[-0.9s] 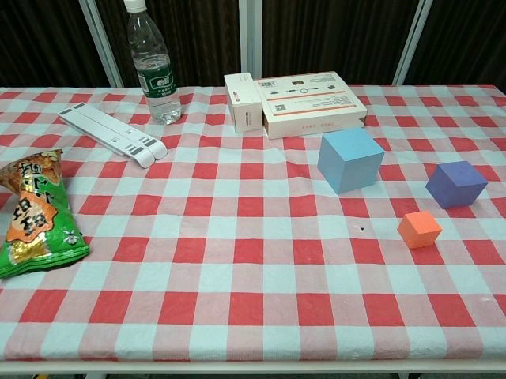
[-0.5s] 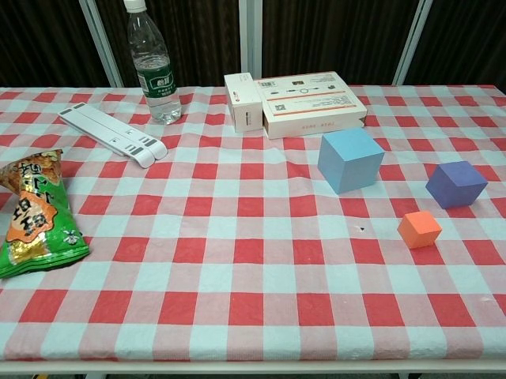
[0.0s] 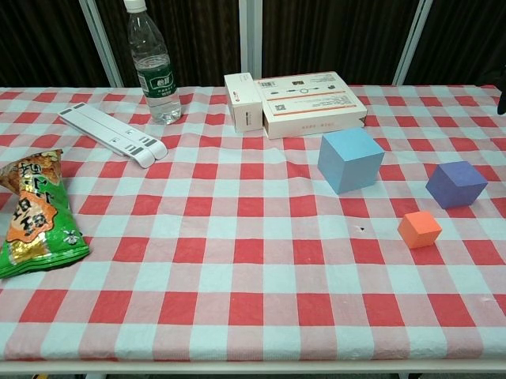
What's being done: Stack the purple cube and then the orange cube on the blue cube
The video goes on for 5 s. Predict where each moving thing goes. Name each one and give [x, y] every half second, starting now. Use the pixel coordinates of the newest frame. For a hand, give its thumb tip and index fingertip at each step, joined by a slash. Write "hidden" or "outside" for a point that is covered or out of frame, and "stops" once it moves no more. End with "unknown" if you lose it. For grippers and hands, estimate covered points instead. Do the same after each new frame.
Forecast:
purple cube: [456, 185] [456, 185] [456, 185] [457, 181] [453, 127] [403, 108] [376, 119] [367, 121] [361, 125] [361, 129] [362, 130]
five-fingered robot hand: [504, 150]/[500, 113] [496, 188]/[463, 147] [478, 196]/[450, 159] [466, 189]/[452, 161] [464, 136]/[451, 104] [415, 112]/[395, 84] [389, 122]/[368, 97] [379, 125]/[360, 99] [372, 128]/[354, 103] [372, 133]/[353, 107] [377, 125]/[356, 98]

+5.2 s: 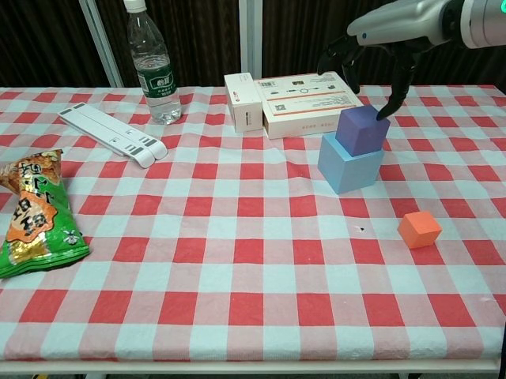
orange cube: [419, 229] [419, 229] [419, 229] [419, 229] [419, 229] [419, 227] [415, 175] [395, 75] [364, 94] [374, 97] [373, 104]
five-fingered robot hand: [378, 118]/[357, 92] [468, 152]/[437, 118] [462, 205]/[438, 173] [443, 229]/[425, 200] [430, 238]/[412, 211] [427, 236]/[416, 211] [422, 184]/[412, 157] [403, 82]/[392, 53] [370, 99]/[360, 76] [379, 101]/[370, 79] [379, 109]/[368, 86]

